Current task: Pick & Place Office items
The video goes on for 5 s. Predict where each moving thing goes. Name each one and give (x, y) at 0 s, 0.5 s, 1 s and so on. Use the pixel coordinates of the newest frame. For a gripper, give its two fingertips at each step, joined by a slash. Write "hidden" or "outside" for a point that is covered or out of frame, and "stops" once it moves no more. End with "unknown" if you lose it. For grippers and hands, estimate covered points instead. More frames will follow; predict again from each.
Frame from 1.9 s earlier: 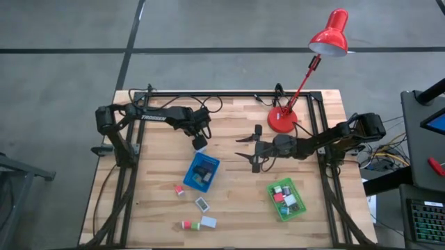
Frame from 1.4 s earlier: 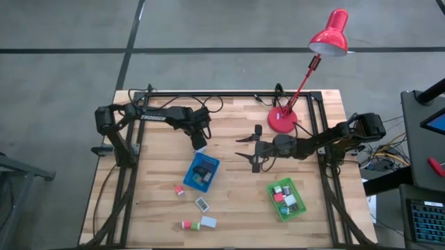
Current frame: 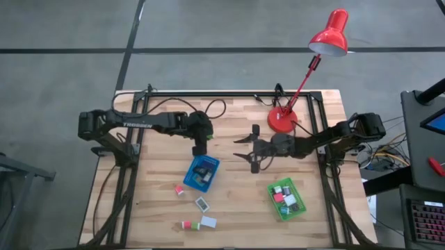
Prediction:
green thread spool: (208, 137) (216, 141) (221, 145) (224, 148) (225, 148) (225, 148) (225, 148) (223, 148) (216, 151) (220, 150) (220, 150)
robot's left gripper: (208, 134)/(209, 138) (216, 138)/(216, 143) (220, 143)/(220, 148) (224, 145)/(223, 150) (224, 146)/(224, 151) (224, 146)/(224, 151) (225, 146)/(224, 151) (223, 147)/(223, 152) (218, 149)/(217, 154) (220, 148)/(219, 153) (224, 141)/(222, 157)
robot's right gripper: (233, 153)/(234, 143) (231, 152)/(232, 142) (230, 151)/(231, 141) (228, 151)/(229, 142) (227, 153)/(228, 143) (227, 153)/(228, 143) (227, 152)/(228, 144) (225, 152)/(226, 148) (219, 153)/(220, 148) stops

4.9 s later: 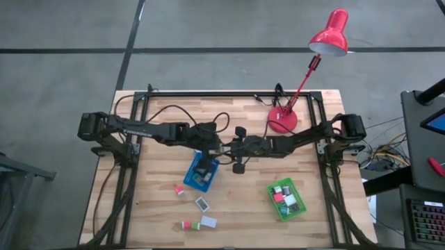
green thread spool: (220, 150) (220, 150) (227, 154) (235, 158) (242, 162) (259, 173) (271, 186) (278, 190) (280, 194) (281, 197) (281, 198)
robot's left gripper: (223, 144)/(221, 155) (219, 141)/(215, 159) (210, 139)/(207, 158) (206, 138)/(203, 157) stops
robot's right gripper: (221, 152)/(222, 147) (222, 153)/(223, 148) (223, 153)/(224, 149) (231, 157)/(231, 152) (245, 165)/(245, 160) (262, 176)/(262, 171) (274, 190)/(274, 184) (282, 193)/(281, 188) (284, 198)/(284, 193) (285, 200)/(285, 195) (285, 201)/(286, 193)

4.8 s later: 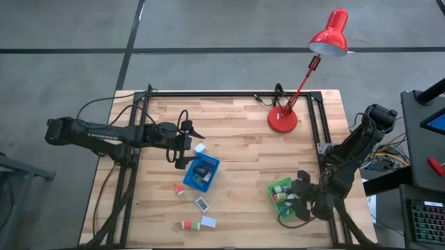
robot's left gripper: (205, 139)/(202, 157) (205, 139)/(202, 157) (205, 139)/(202, 157) (204, 140)/(201, 158) (204, 148)/(200, 166) (198, 147)/(197, 164) (187, 146)/(187, 164) (179, 160)/(176, 177) (176, 171)/(171, 187) (178, 176)/(171, 192) (181, 182)/(174, 199)
robot's right gripper: (285, 200)/(286, 194) (283, 201)/(284, 193) (275, 194)/(276, 184) (269, 179)/(271, 170) (261, 172)/(265, 163) (246, 178)/(247, 168) (232, 190)/(231, 180) (238, 189)/(237, 179) (241, 186)/(241, 176) stops

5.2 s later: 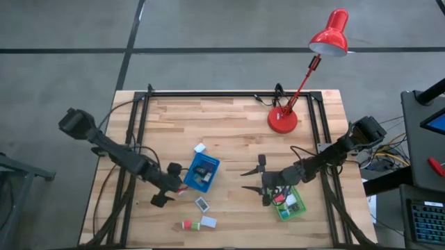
pink thread spool: (179, 190) hidden hidden (180, 192) (184, 192) (189, 190) (191, 184) (198, 173) (205, 167) (211, 165) (214, 163)
robot's left gripper: (182, 184)/(174, 200) (182, 186)/(176, 196) (179, 189)/(176, 194) (181, 189)/(178, 195) (187, 190)/(184, 196) (191, 187)/(189, 193) (194, 183)/(192, 190) (201, 170)/(199, 177) (210, 165)/(209, 172) (214, 163)/(213, 169) (216, 160)/(215, 166)
robot's right gripper: (242, 186)/(241, 176) (242, 186)/(241, 176) (242, 186)/(241, 176) (242, 186)/(241, 176) (242, 186)/(241, 176) (242, 186)/(241, 176) (242, 186)/(241, 176) (239, 183)/(239, 172) (231, 171)/(232, 161) (226, 162)/(228, 152) (219, 167)/(222, 152)

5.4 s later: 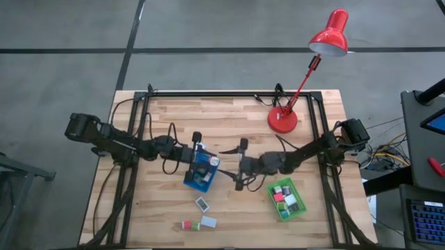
robot's right gripper: (217, 168)/(219, 153) (215, 166)/(216, 152) (214, 165)/(216, 153) (214, 164)/(216, 153) (214, 163)/(215, 152) (200, 168)/(200, 162) (206, 167)/(207, 161) (208, 170)/(208, 159) (211, 170)/(212, 159) (213, 171)/(214, 160) (216, 171)/(217, 160)

